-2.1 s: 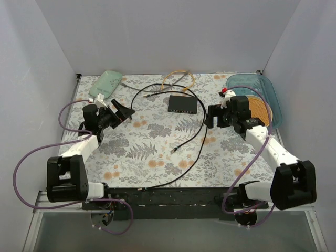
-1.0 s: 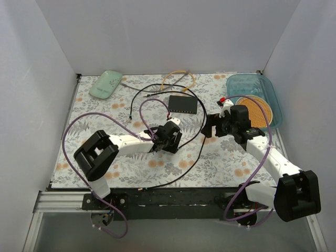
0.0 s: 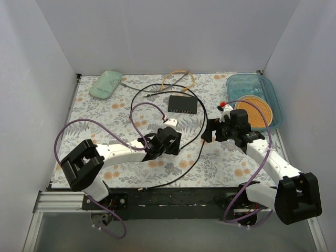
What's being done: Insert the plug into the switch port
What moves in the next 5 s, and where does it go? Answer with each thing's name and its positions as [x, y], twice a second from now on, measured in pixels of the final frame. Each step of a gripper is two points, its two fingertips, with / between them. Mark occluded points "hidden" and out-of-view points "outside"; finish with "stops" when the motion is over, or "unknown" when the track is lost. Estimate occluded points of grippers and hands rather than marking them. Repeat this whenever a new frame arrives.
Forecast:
shorter black cable: [185, 114] [185, 114] [184, 113] [185, 109] [185, 107] [186, 107] [186, 107] [186, 107] [186, 107] [188, 108] [189, 109]
grey cable: [156, 87] [156, 87] [157, 87] [158, 88] [159, 89] [161, 89] [163, 90] [167, 91] stops
robot's left gripper: [167, 144]/[178, 147] [173, 152]/[177, 154] [177, 143]/[178, 144] [176, 135]/[178, 136] [175, 133]/[176, 134] [172, 129]/[173, 131] [162, 107]/[178, 113] [175, 117]/[185, 117] [176, 121]/[184, 120] [165, 109]/[175, 117] [175, 118]/[179, 125]
robot's right gripper: [202, 136]/[215, 134] [202, 136]/[215, 134] [199, 133]/[211, 128] [192, 118]/[201, 102] [177, 139]/[180, 123] [177, 134]/[177, 134] [183, 128]/[183, 128] [183, 127]/[183, 127] [189, 123]/[189, 123] [180, 130]/[180, 130] [182, 133]/[182, 133]

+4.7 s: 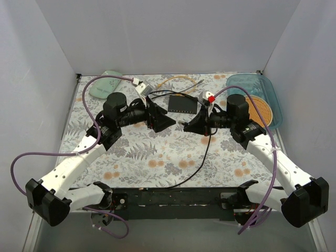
black network switch: [183, 104] [183, 104] [183, 104] [183, 104] [183, 104] [183, 104] [183, 104] [183, 104] [183, 104] [183, 104] [182, 114]
shorter black cable: [189, 109] [189, 110] [188, 109] [185, 104] [184, 102] [185, 103] [186, 104] [191, 108] [197, 110] [199, 108] [199, 108]
robot's left gripper: [167, 112]/[176, 121] [177, 120]/[180, 128] [181, 125]/[182, 126] [183, 109]/[184, 110] [185, 109]/[186, 109] [184, 115]/[185, 115] [185, 114]/[187, 115] [167, 108]/[183, 109] [159, 101]/[173, 97] [167, 96]/[179, 94] [170, 102]/[179, 102]
robot's right gripper: [183, 128]/[183, 128] [182, 133]/[182, 133] [181, 132]/[181, 132] [184, 125]/[193, 109] [187, 122]/[198, 109] [188, 123]/[197, 110] [189, 119]/[191, 117] [193, 116]/[193, 116] [200, 114]/[200, 114] [202, 113]/[202, 113] [200, 107]/[200, 107]

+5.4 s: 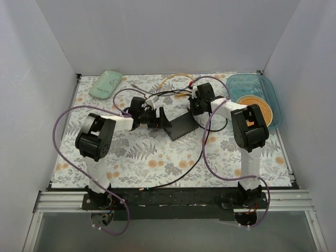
black network switch: [182, 126] [167, 149] [167, 150] [167, 150] [167, 150] [167, 150] [165, 150] [165, 149] [165, 149] [164, 149] [162, 149]
shorter black cable: [198, 108] [190, 114] [195, 113] [195, 125] [195, 136] stops
long black cable: [178, 134] [180, 134] [180, 134] [183, 137] [186, 140] stops
yellow cable: [178, 83] [178, 83] [178, 84] [180, 88] [181, 92] stops
grey cable: [166, 90] [166, 90] [166, 90] [169, 94] [172, 97] stops
robot's left gripper: [164, 126]/[172, 126] [148, 126]/[163, 125] [144, 127]/[160, 125] [145, 137]/[159, 135] [148, 141]/[160, 139] [153, 143]/[163, 142] [155, 144]/[164, 143] stops
robot's right gripper: [190, 114]/[190, 114] [170, 129]/[170, 129] [194, 124]/[194, 124] [181, 160]/[181, 160] [180, 166]/[180, 166] [179, 170]/[179, 170] [175, 171]/[175, 171] [177, 170]/[177, 170] [174, 169]/[174, 169] stops

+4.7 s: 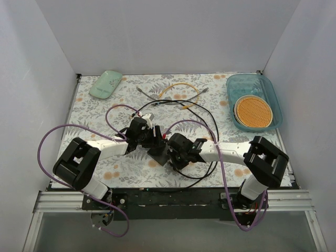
robot's left gripper: [156, 144]/[165, 144] [156, 144]/[166, 143] [156, 144]/[165, 143] [156, 144]/[165, 143] [156, 144]/[165, 143] [156, 144]/[165, 143] [156, 145]/[164, 143] [153, 147]/[161, 146] [153, 147]/[161, 146] stops
robot's right gripper: [175, 168]/[175, 168] [171, 170]/[171, 170] [170, 171]/[170, 171] [171, 171]/[171, 171] [169, 173]/[169, 173] [170, 171]/[170, 171] [169, 173]/[169, 173] [170, 173]/[170, 173] [168, 171]/[168, 171] [170, 170]/[170, 170] [170, 169]/[170, 169]

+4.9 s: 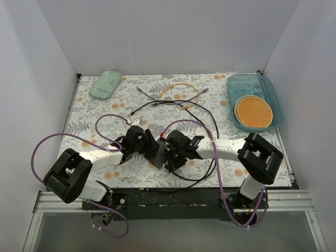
black network switch: [160, 152] [160, 150] [159, 150] [158, 146] stops
long black cable: [186, 141] [186, 141] [186, 141] [186, 141] [186, 141] [186, 141] [186, 141] [186, 141] [186, 141] [191, 136] [197, 129]
robot's left gripper: [152, 148]/[159, 146] [151, 147]/[158, 145] [150, 147]/[159, 144] [146, 144]/[157, 140] [138, 133]/[153, 128] [133, 128]/[146, 121] [125, 130]/[134, 119] [126, 134]/[135, 123] [125, 134]/[134, 123] [123, 135]/[133, 124] [143, 131]/[152, 124]
robot's right gripper: [170, 169]/[170, 169] [169, 166]/[169, 166] [169, 166]/[169, 166] [168, 159]/[172, 157] [165, 150]/[178, 142] [157, 179]/[162, 166] [153, 190]/[155, 180] [153, 192]/[155, 185] [152, 189]/[152, 189] [152, 182]/[152, 182] [172, 143]/[172, 143]

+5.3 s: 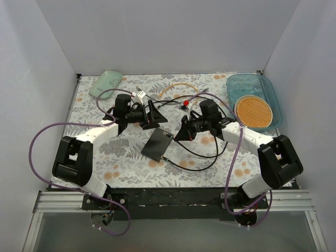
long black cable: [200, 125] [200, 125] [200, 125] [200, 125] [200, 124] [200, 124] [200, 124] [200, 124] [201, 127] [202, 132] [202, 132]
robot's left gripper: [159, 125]/[167, 120] [166, 128]/[173, 124] [171, 132]/[174, 131] [171, 132]/[172, 131] [169, 130]/[171, 129] [169, 130]/[171, 129] [169, 130]/[171, 129] [166, 132]/[174, 126] [139, 125]/[155, 118] [136, 132]/[153, 128] [142, 135]/[156, 132]
robot's right gripper: [174, 139]/[174, 139] [176, 138]/[176, 138] [176, 138]/[176, 138] [176, 135]/[180, 131] [169, 135]/[177, 127] [173, 137]/[177, 133] [170, 136]/[172, 134] [171, 135]/[171, 135] [182, 139]/[182, 139] [179, 157]/[179, 157] [175, 157]/[175, 157]

